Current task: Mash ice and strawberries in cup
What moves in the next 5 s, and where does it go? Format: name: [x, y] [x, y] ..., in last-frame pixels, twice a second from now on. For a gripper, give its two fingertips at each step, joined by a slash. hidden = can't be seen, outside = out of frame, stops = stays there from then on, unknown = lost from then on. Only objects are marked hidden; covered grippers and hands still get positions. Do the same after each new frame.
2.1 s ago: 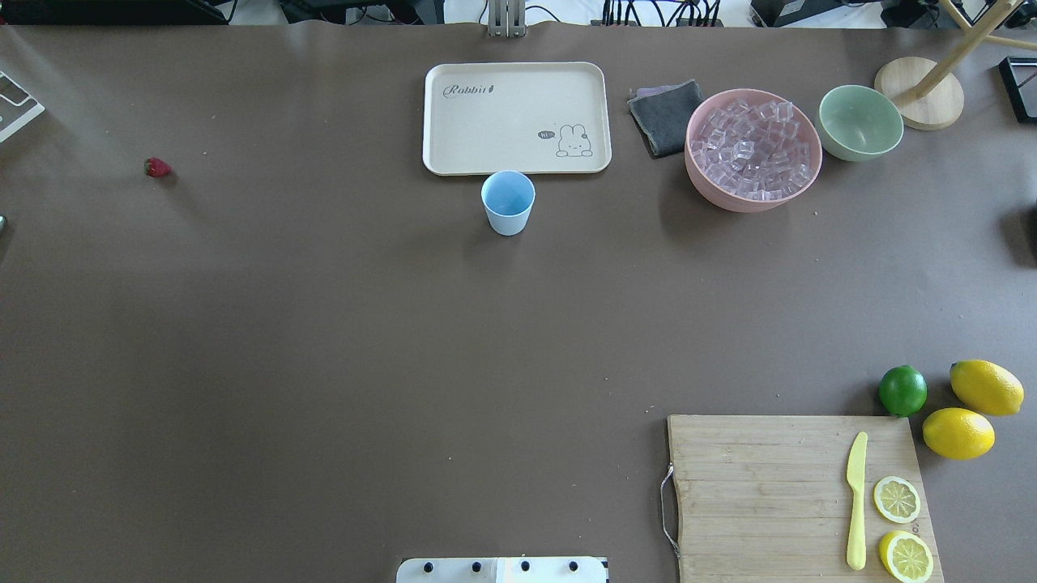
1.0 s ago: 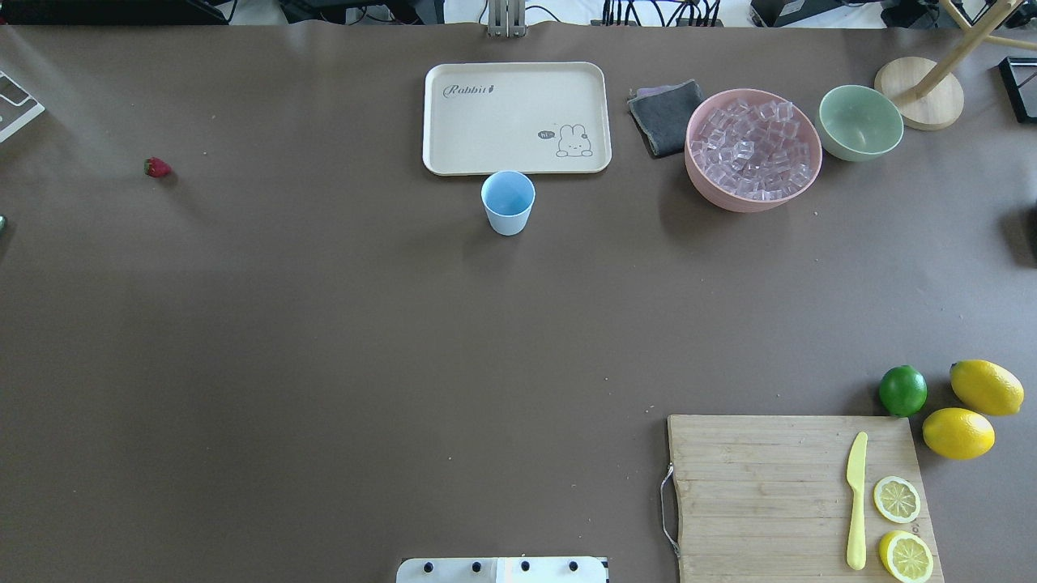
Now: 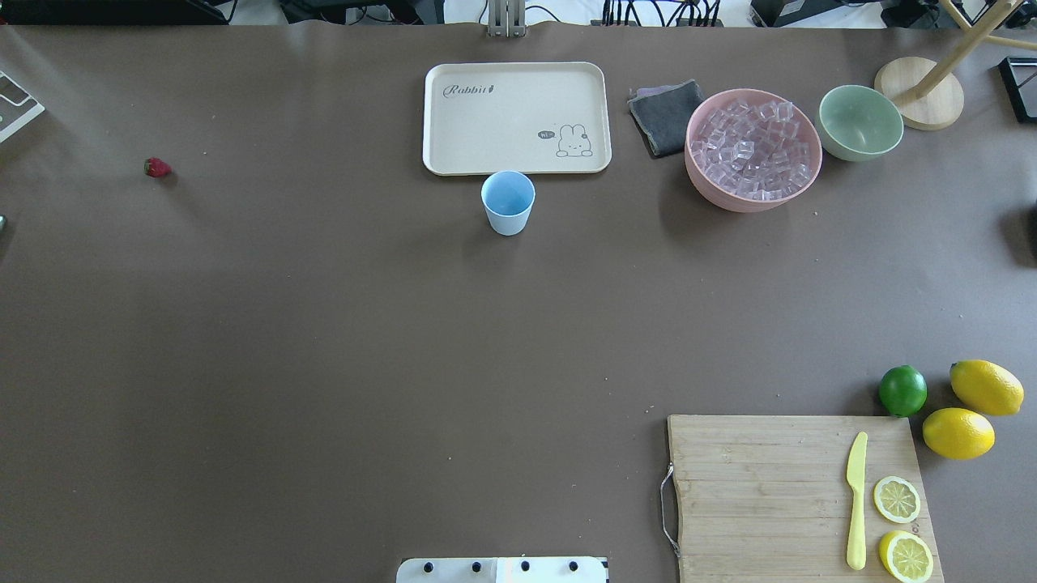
robot's right gripper: outside [1025, 95]/outside [891, 62]/[966, 47] [770, 73]/[837, 70] [742, 85]/[803, 90] [727, 103]/[786, 111] [720, 130]/[777, 137] [721, 145]/[778, 151] [724, 151]/[779, 156] [735, 154]/[761, 156] [733, 149]/[750, 150]

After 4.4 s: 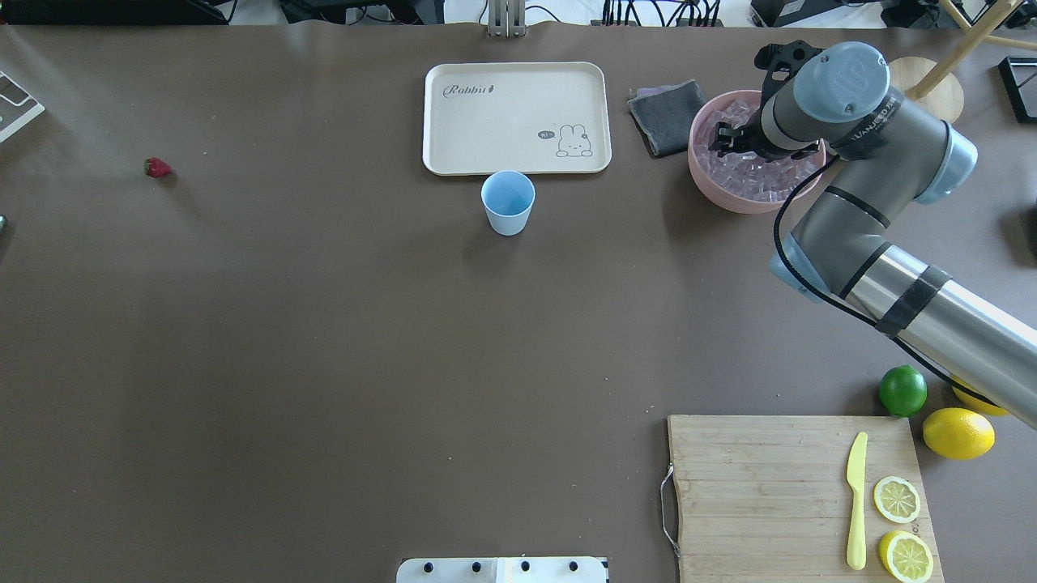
clear ice cube: [741, 157] [740, 137] [739, 117] [720, 100] [650, 95] hidden hidden hidden hidden hidden [507, 209]
robot's right gripper: [731, 154]/[766, 156] [736, 151]/[752, 153] [734, 133]/[751, 134] [726, 81]/[744, 83] [653, 68]/[671, 70] [548, 116]/[566, 118] [504, 138]/[522, 138] [503, 149]/[521, 147] [504, 170]/[521, 168] [500, 187]/[520, 184] [479, 180]/[537, 172]

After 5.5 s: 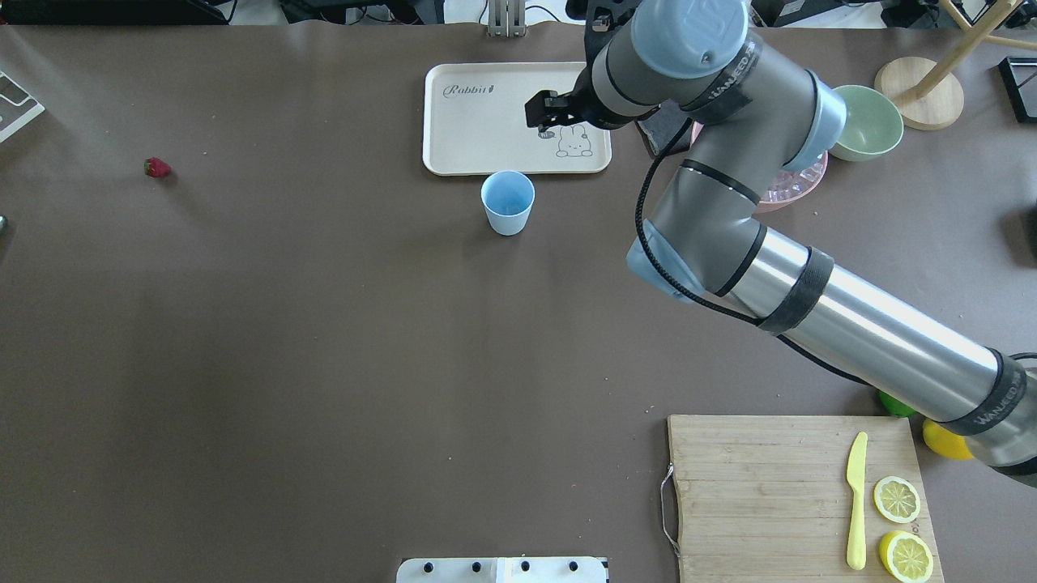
robot's right gripper: [543, 126]/[606, 122] [677, 70]/[740, 74] [746, 92]/[806, 102] [737, 129]/[792, 139] [734, 148]/[786, 159] [736, 160]/[780, 169] [733, 159]/[777, 169] [735, 162]/[777, 171] [731, 159]/[773, 169] stops

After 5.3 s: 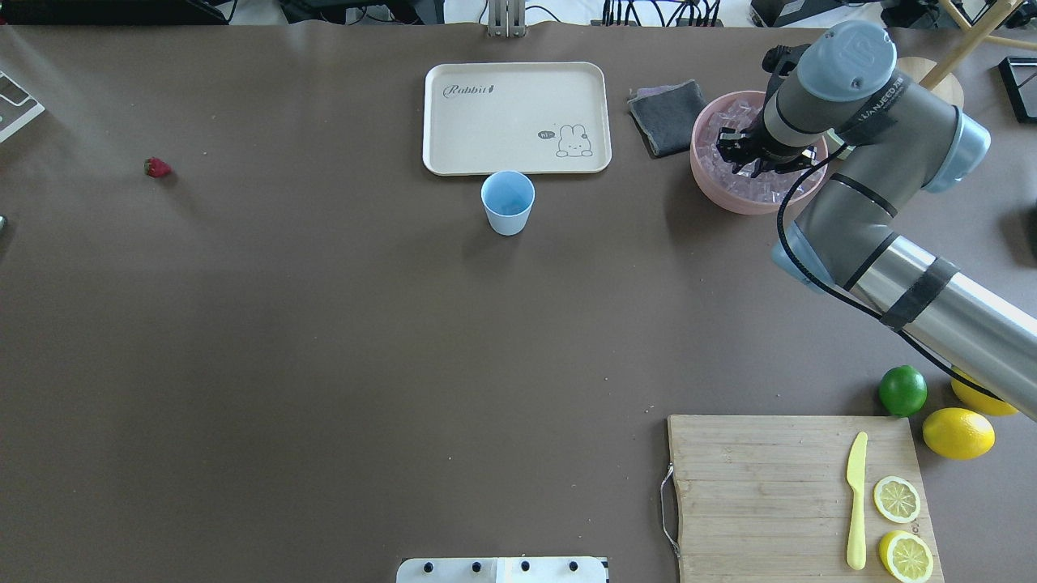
clear ice cube: [745, 170] [747, 129] [739, 90] [623, 67] hidden hidden hidden hidden [507, 194] [509, 207] [509, 207]
robot's right gripper: [742, 169]/[757, 173] [749, 142]/[765, 145] [721, 74]/[737, 78] [616, 63]/[633, 65] [522, 97]/[540, 98] [493, 132]/[510, 132] [503, 153]/[519, 152] [505, 163]/[521, 163] [500, 173]/[522, 171] [494, 139]/[554, 135] [602, 87]/[661, 75]

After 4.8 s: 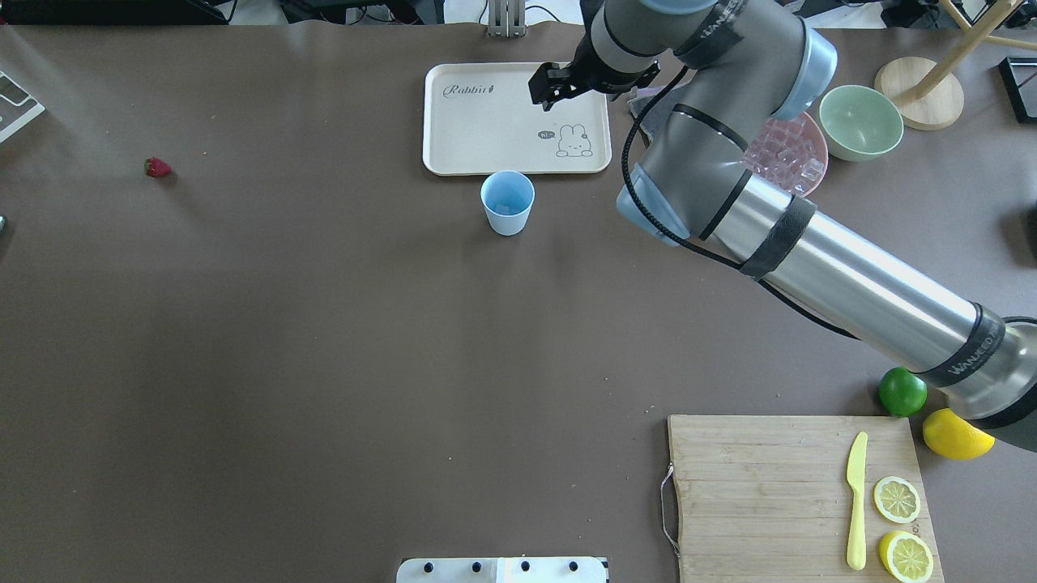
robot's right gripper: [547, 105]/[608, 96] [658, 54]/[720, 52] [730, 21]/[791, 39] [770, 54]/[829, 76] [751, 97]/[808, 116] [759, 108]/[810, 122] [766, 106]/[817, 119] [762, 104]/[809, 116] [764, 105]/[811, 117] [766, 107]/[811, 118] [771, 106]/[791, 111]

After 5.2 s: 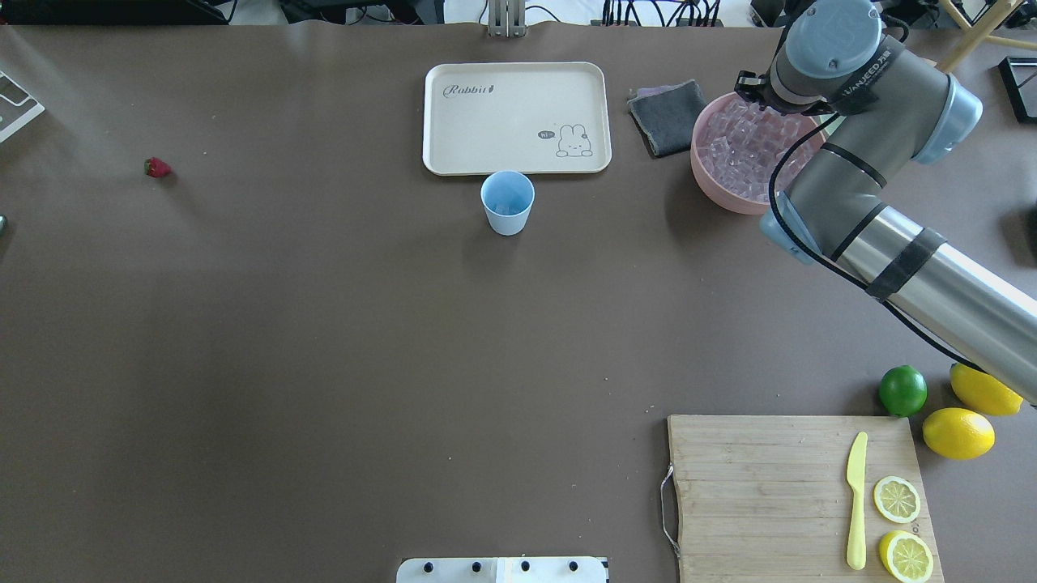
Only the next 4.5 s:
clear ice cube: [770, 115] [771, 103] [776, 78] [738, 69] [740, 86] [740, 101] [739, 112] stops
robot's right gripper: [771, 105]/[789, 109] [767, 100]/[786, 104] [770, 74]/[789, 78] [738, 60]/[738, 60] [736, 80]/[736, 80] [772, 115]/[802, 113] [763, 135]/[826, 123] [749, 128]/[810, 116] [731, 136]/[788, 125] [725, 144]/[776, 126]

